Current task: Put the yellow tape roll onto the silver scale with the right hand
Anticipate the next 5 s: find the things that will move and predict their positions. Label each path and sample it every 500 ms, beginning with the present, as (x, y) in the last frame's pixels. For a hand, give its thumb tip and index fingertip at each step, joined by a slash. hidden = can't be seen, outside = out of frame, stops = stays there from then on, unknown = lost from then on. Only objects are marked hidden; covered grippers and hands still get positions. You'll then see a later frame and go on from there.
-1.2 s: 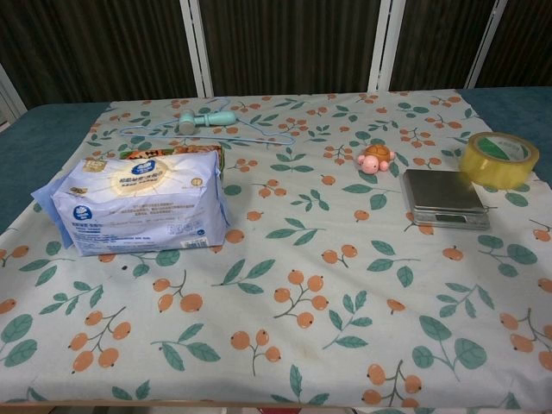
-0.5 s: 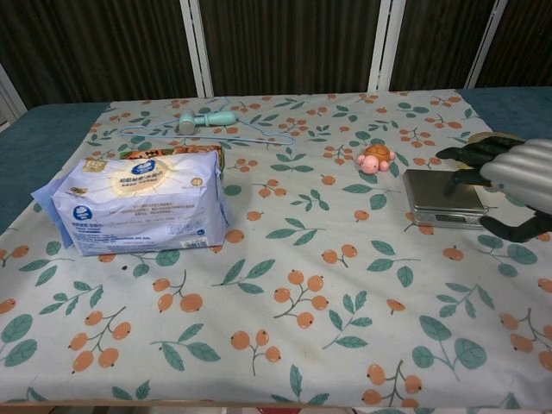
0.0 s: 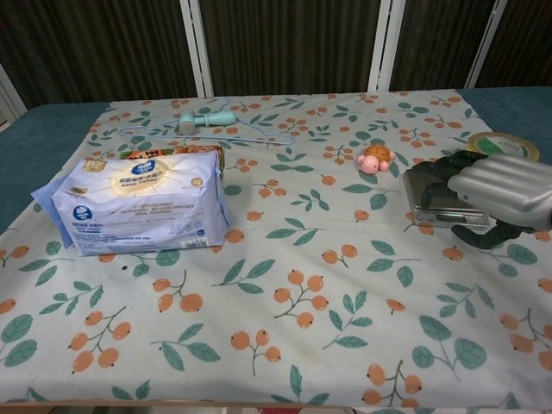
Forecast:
yellow tape roll: (499, 160) (499, 160) (499, 160) (499, 160) (499, 160) (504, 162) (517, 153) (492, 145) (459, 162) (454, 167) (452, 169)
right robot hand: (452, 229)/(423, 208) (450, 234)/(421, 214) (471, 218)/(437, 180) (516, 185)/(472, 122) (522, 182)/(478, 121) (504, 185)/(470, 137) (500, 179)/(480, 140) (478, 174)/(452, 133) (447, 193)/(419, 150) (453, 187)/(412, 129) (473, 175)/(430, 100)

